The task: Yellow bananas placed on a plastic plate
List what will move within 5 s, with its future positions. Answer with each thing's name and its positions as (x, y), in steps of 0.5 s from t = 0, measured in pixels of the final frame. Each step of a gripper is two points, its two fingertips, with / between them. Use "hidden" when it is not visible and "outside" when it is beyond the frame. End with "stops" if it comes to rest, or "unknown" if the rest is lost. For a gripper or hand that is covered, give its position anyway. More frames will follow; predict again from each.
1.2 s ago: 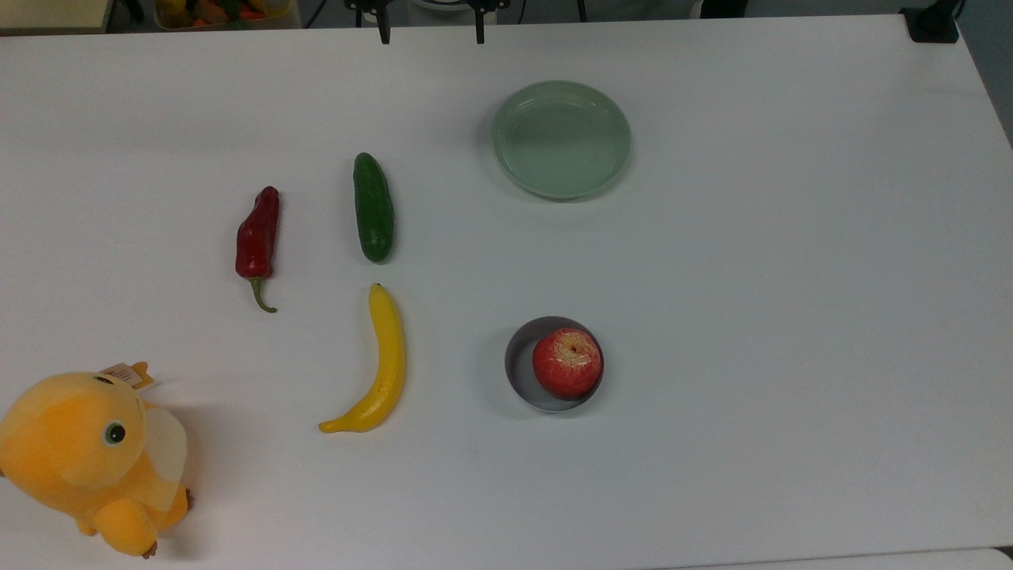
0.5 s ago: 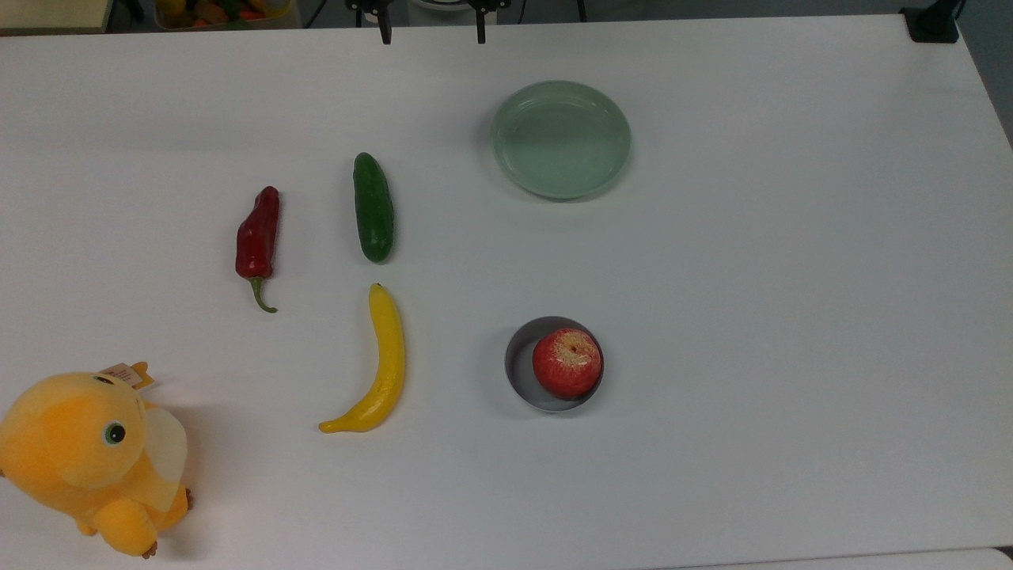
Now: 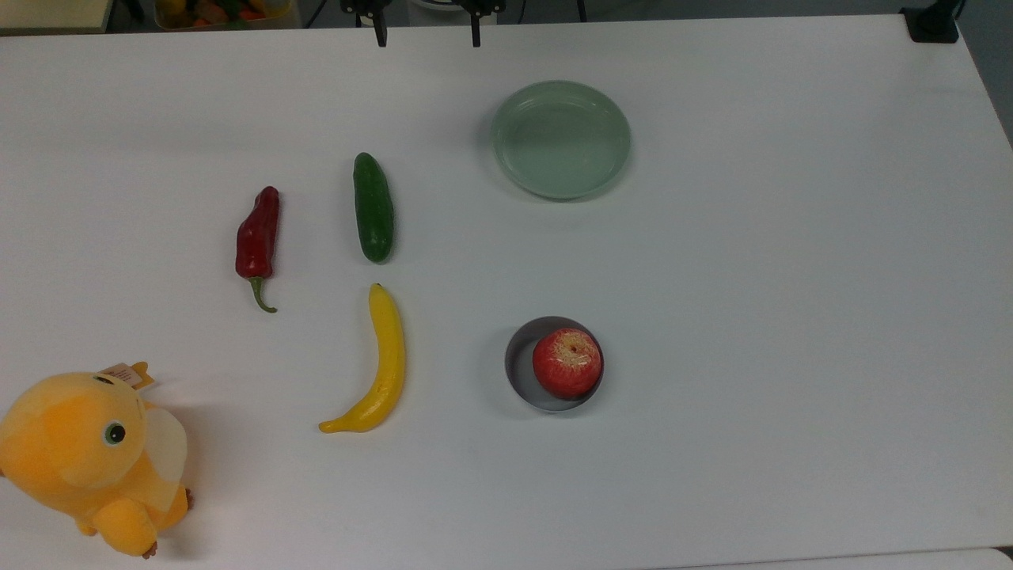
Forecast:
yellow banana: (385, 370) (385, 370) (385, 370) (385, 370) (385, 370) (385, 370) (385, 370) (385, 371) (386, 372) (380, 358) (387, 285)
gripper: (387, 42)/(472, 42) (384, 73)/(469, 70) (364, 120)/(449, 112) (312, 169)/(400, 166) (312, 257)/(396, 263) (321, 315)/(399, 322) (331, 355)/(404, 363) (349, 368)/(413, 373) (375, 376)/(410, 378) (377, 373)/(400, 374) (364, 296)/(389, 298)

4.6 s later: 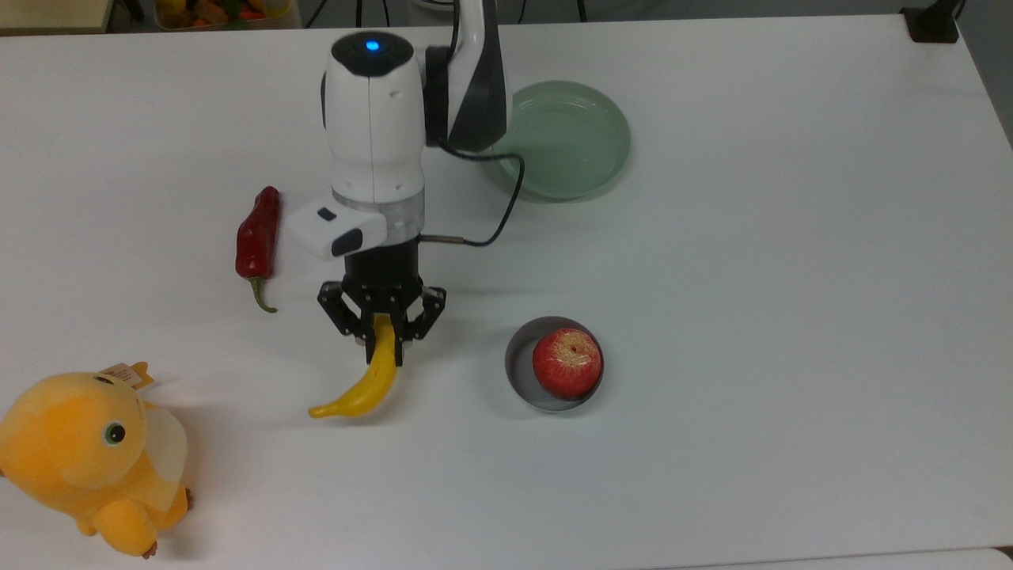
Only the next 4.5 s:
yellow banana: (378, 353) (390, 262) (459, 174) (520, 133) (558, 125) (573, 124) stops
gripper: (373, 361)/(397, 362) (367, 268)/(392, 271) (463, 164)/(488, 166) (514, 128)/(536, 132) (554, 116)/(574, 120) (560, 124)/(585, 129) (540, 117)/(602, 130) (490, 115)/(560, 137) (380, 49)/(451, 83) (329, 11)/(410, 28)

